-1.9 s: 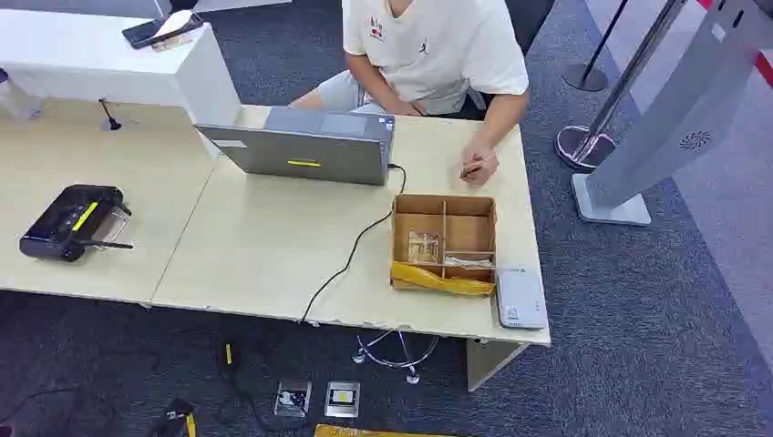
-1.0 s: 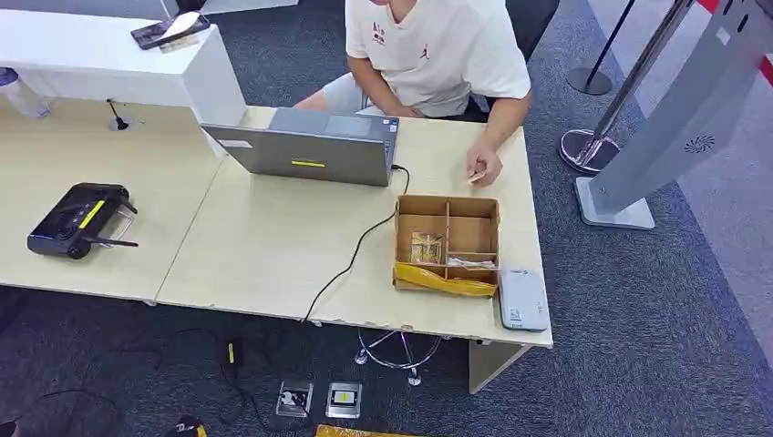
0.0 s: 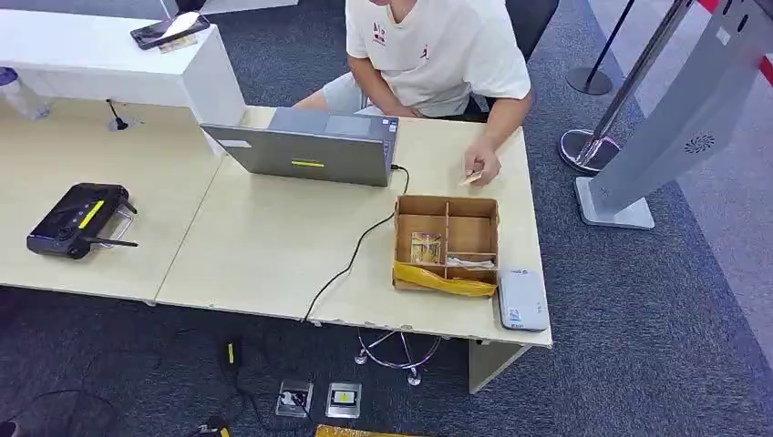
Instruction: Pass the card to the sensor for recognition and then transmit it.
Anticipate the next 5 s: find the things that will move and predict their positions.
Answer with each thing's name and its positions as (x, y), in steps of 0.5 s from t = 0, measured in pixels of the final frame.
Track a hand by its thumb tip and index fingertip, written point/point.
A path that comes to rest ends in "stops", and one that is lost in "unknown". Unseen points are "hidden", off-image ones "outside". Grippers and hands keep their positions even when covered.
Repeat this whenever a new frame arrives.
yellow printed card: (470, 180) (469, 177) (470, 179) (532, 133) (582, 130) (623, 130) (663, 113) (703, 95) (662, 101) (645, 92) (645, 93)
robot hand: outside outside outside outside outside outside outside outside (707, 127)/(758, 27) (670, 107)/(688, 62) (649, 100)/(650, 85)
human hand on the right: (467, 173)/(475, 182) (466, 171)/(475, 181) (466, 173)/(475, 182) (536, 123)/(545, 125) (584, 117)/(594, 112) (617, 116)/(628, 109) (649, 100)/(661, 95) (681, 83)/(693, 80) (649, 98)/(658, 92) (626, 100)/(634, 90) (570, 128)/(578, 124)
human hand on the left: (415, 109)/(422, 118) (415, 109)/(422, 118) (415, 109)/(422, 118) (419, 111)/(422, 120) (420, 112)/(421, 121) (429, 111)/(431, 121) (445, 110)/(448, 121) (460, 110)/(465, 121) stops

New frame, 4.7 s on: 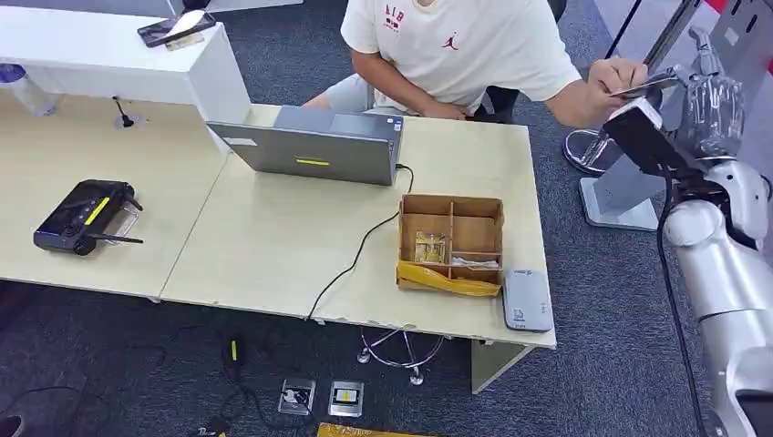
yellow printed card: (640, 87) (648, 97) (641, 124) (612, 177) (584, 231) (562, 263) (543, 278) (531, 282) (542, 259) (568, 192) (580, 126)
robot hand: (652, 97)/(653, 80) (647, 103)/(648, 89) (633, 128)/(634, 116) (604, 182)/(606, 170) (576, 236)/(579, 224) (554, 267)/(556, 255) (536, 282)/(537, 270) (525, 285)/(527, 274) (535, 263)/(537, 251) (562, 197)/(564, 184) (580, 134)/(586, 114)
human hand on the right: (618, 99)/(626, 88) (538, 147)/(546, 148) (487, 178)/(496, 186) (480, 183)/(489, 191) (473, 189)/(482, 197) (468, 191)/(477, 199) (466, 191)/(474, 199) (466, 191)/(475, 199) (469, 188)/(476, 196) (515, 160)/(524, 162) (564, 127)/(576, 124)

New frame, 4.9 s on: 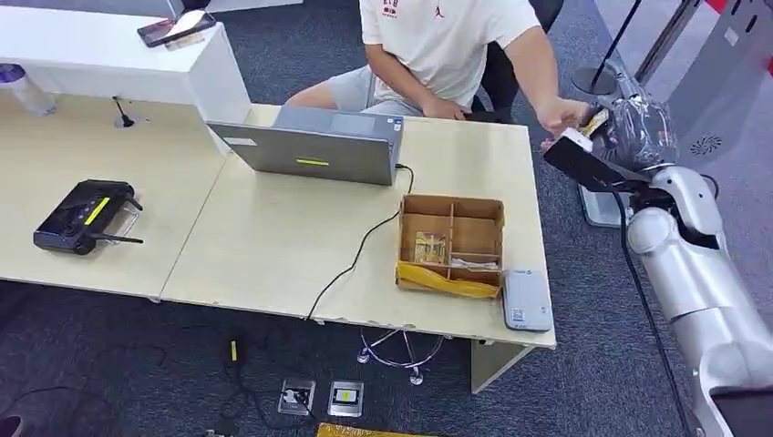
yellow printed card: (592, 124) (533, 134) (474, 144) (442, 154) stops
robot hand: (586, 130)/(589, 115) (557, 147)/(571, 110) (528, 163)/(552, 105) (497, 202)/(523, 132) (486, 252)/(503, 173) (482, 268)/(499, 194) (481, 273)/(512, 199) (479, 280)/(500, 211) (478, 281)/(498, 217) stops
human hand on the right: (574, 126)/(587, 121) (523, 135)/(531, 135) (472, 144)/(476, 150) (432, 163)/(439, 170) (428, 179)/(435, 185) stops

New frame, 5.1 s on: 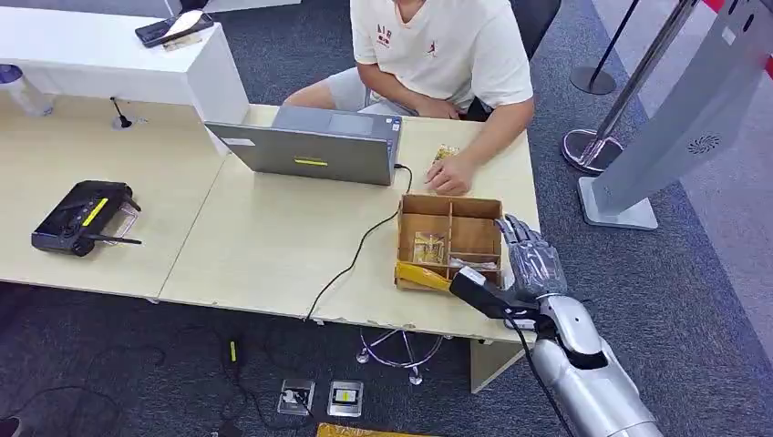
robot hand: (472, 276)/(495, 220) (472, 276)/(496, 220) (471, 275)/(497, 220) (470, 273)/(496, 219) (467, 271)/(492, 216) (468, 270)/(489, 225) (475, 271)/(487, 254) (476, 272)/(487, 260) (477, 266)/(504, 215) (484, 264)/(513, 214) (477, 266)/(497, 215)

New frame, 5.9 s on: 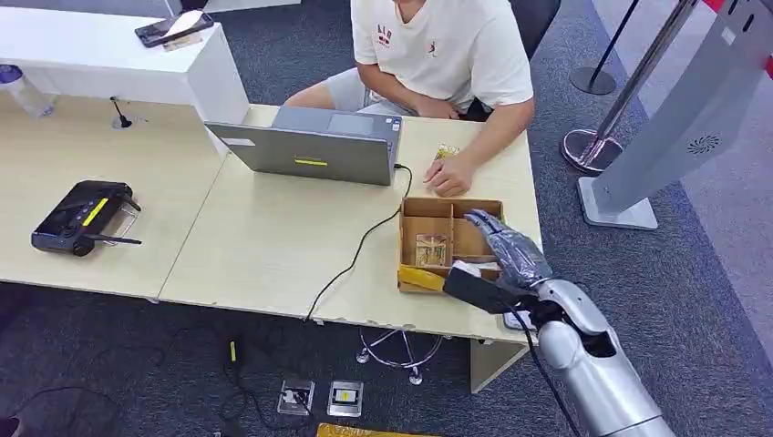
yellow printed card: (475, 262) (475, 262) (475, 262) (473, 262) (470, 263) (473, 254) (501, 205) (529, 155) (540, 108) (507, 120) (494, 176)
robot hand: (463, 269)/(466, 216) (461, 271)/(462, 217) (459, 272)/(459, 219) (458, 273)/(457, 227) (460, 273)/(459, 245) (467, 263)/(466, 249) (496, 213)/(497, 197) (525, 163)/(528, 145) (537, 116)/(539, 96) (508, 119)/(512, 87) (513, 130)/(546, 48)
human hand on the right: (425, 181)/(430, 187) (425, 181)/(430, 187) (425, 181)/(430, 187) (425, 181)/(430, 187) (425, 181)/(429, 188) (433, 177)/(434, 186) (471, 156)/(463, 172) (510, 135)/(491, 158) (528, 106)/(507, 133) (508, 114)/(507, 131) (504, 171)/(502, 181)

